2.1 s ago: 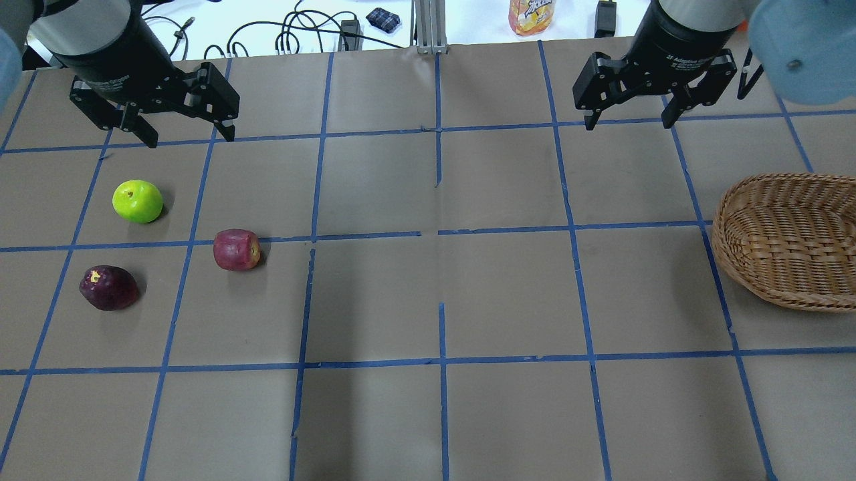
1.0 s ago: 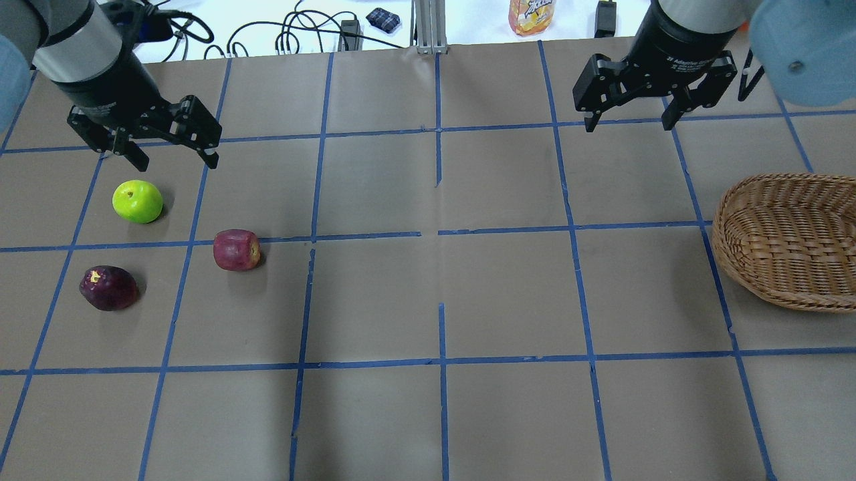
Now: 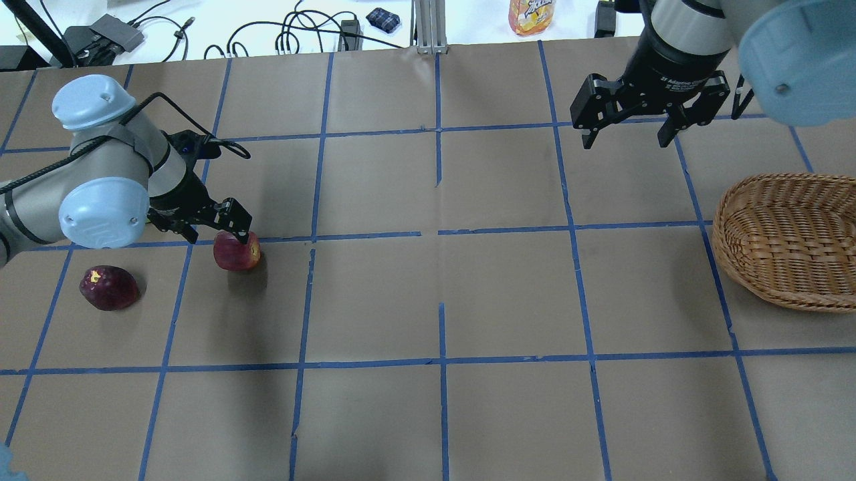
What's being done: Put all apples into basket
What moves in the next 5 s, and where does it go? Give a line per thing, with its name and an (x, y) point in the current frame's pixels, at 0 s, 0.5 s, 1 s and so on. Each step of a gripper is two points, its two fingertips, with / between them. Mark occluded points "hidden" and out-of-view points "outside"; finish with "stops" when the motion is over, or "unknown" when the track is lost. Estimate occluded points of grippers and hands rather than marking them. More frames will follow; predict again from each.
red apple: (237, 250) (236, 249) (235, 244) (331, 206) (421, 198) (439, 210) (440, 213) (440, 213) (440, 212) (440, 212) (478, 193)
robot's left gripper: (198, 240)/(245, 240) (213, 253)/(258, 253) (221, 248)/(254, 248) (294, 216)/(326, 210) (409, 202)/(442, 194) (424, 212)/(456, 206) (411, 204)/(457, 196) (321, 181)/(371, 172) (175, 210)/(230, 207) (86, 264)/(139, 259) (61, 274)/(111, 273)
robot's right gripper: (587, 143)/(657, 142) (587, 144)/(657, 143) (587, 144)/(657, 143) (588, 143)/(657, 142) (588, 143)/(657, 142) (588, 143)/(657, 142) (584, 140)/(653, 139) (530, 138)/(589, 137) (439, 176)/(489, 174) (417, 202)/(464, 200) (418, 207)/(457, 205)

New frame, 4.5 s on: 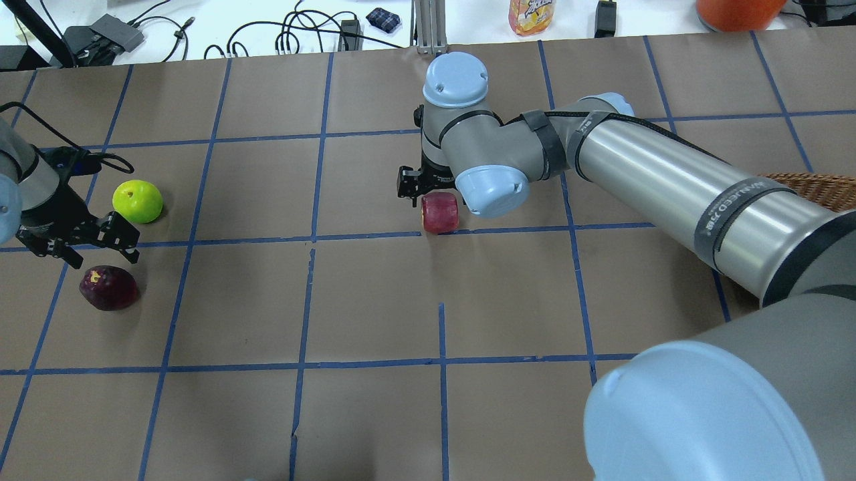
red apple: (440, 212) (481, 191) (522, 169) (663, 156) (800, 187) (851, 212) (823, 220) (806, 230) stops
dark purple apple: (110, 287) (110, 287) (110, 287) (109, 286) (123, 269) (188, 227) (328, 193) (414, 206) (433, 210) stops
robot's left gripper: (83, 265)/(136, 260) (61, 274)/(110, 274) (77, 280)/(122, 280) (87, 292)/(131, 290) (94, 282)/(131, 280) (171, 229)/(209, 225) (309, 198)/(349, 189) (399, 210)/(437, 202) (408, 212)/(452, 200) (301, 166)/(348, 155) (136, 186)/(185, 181)
robot's right gripper: (416, 203)/(463, 201) (419, 207)/(456, 205) (472, 172)/(507, 171) (637, 148)/(675, 143) (788, 188)/(825, 179) (855, 209)/outside outside (821, 189)/outside (708, 169)/(753, 149) (589, 175)/(640, 167) (471, 178)/(522, 176)

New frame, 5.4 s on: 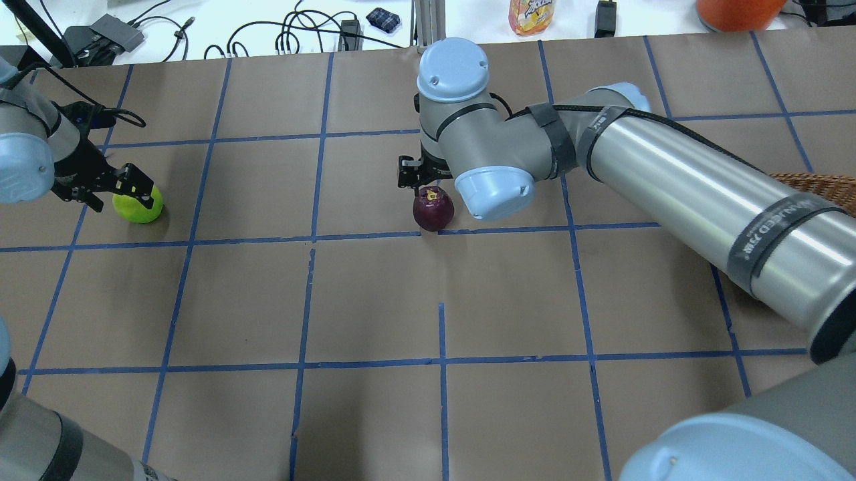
dark purple apple: (433, 208) (433, 209) (434, 208) (453, 196) (553, 158) (710, 185) (777, 221) (763, 235) (754, 232) stops
green apple: (138, 202) (139, 201) (145, 197) (146, 194) (149, 188) (220, 163) (342, 174) (426, 202) (444, 212) stops
robot's left gripper: (103, 209)/(150, 205) (120, 212)/(163, 209) (124, 203)/(166, 200) (126, 197)/(167, 195) (131, 191)/(168, 188) (194, 166)/(234, 160) (324, 179)/(366, 168) (409, 206)/(451, 195) (422, 213)/(464, 205) (375, 173)/(424, 164) (278, 147)/(335, 139)
robot's right gripper: (420, 192)/(469, 190) (412, 200)/(459, 198) (412, 207)/(457, 204) (424, 194)/(463, 192) (529, 158)/(572, 151) (683, 184)/(726, 173) (757, 221)/(798, 211) (758, 219)/(809, 205) (696, 188)/(748, 173) (583, 180)/(634, 172) (485, 177)/(536, 179)

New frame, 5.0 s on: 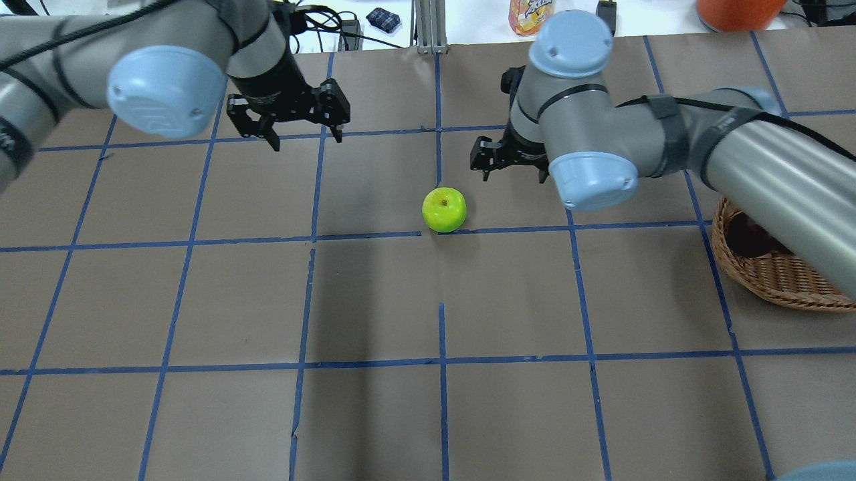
green apple: (444, 210) (444, 210) (445, 212) (446, 208) (526, 181) (659, 140) (802, 160) (854, 200) (841, 209) (845, 217) (849, 220)
robot's left gripper: (285, 147)/(341, 139) (188, 160)/(260, 156) (195, 174)/(264, 168) (172, 157)/(243, 149) stops
robot's right gripper: (490, 177)/(542, 179) (428, 191)/(477, 195) (424, 203)/(471, 205) (427, 208)/(468, 209) (464, 174)/(507, 169) (625, 141)/(669, 125) (785, 163)/(827, 146) (849, 206)/outside outside (850, 176)/outside (731, 152)/(795, 145)

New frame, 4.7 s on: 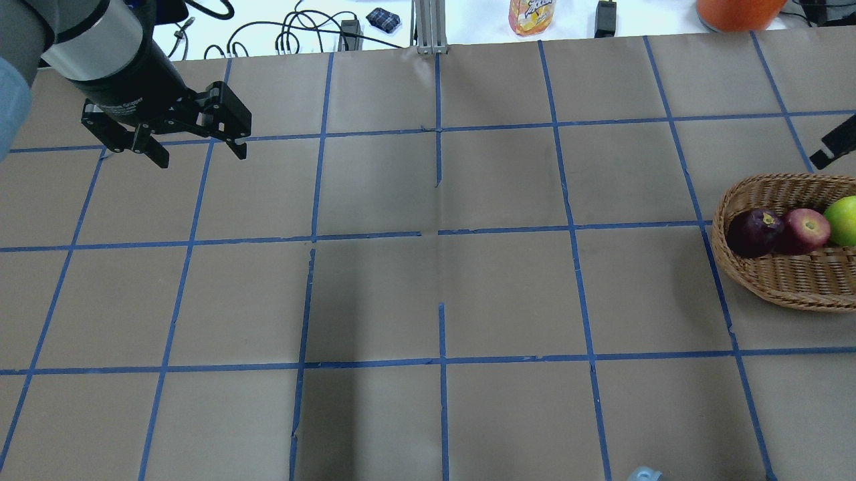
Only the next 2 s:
robot's right gripper: (819, 163)/outside (677, 152)/(747, 145) (613, 145)/(688, 145) (612, 151)/(689, 154) (607, 134)/(684, 138)

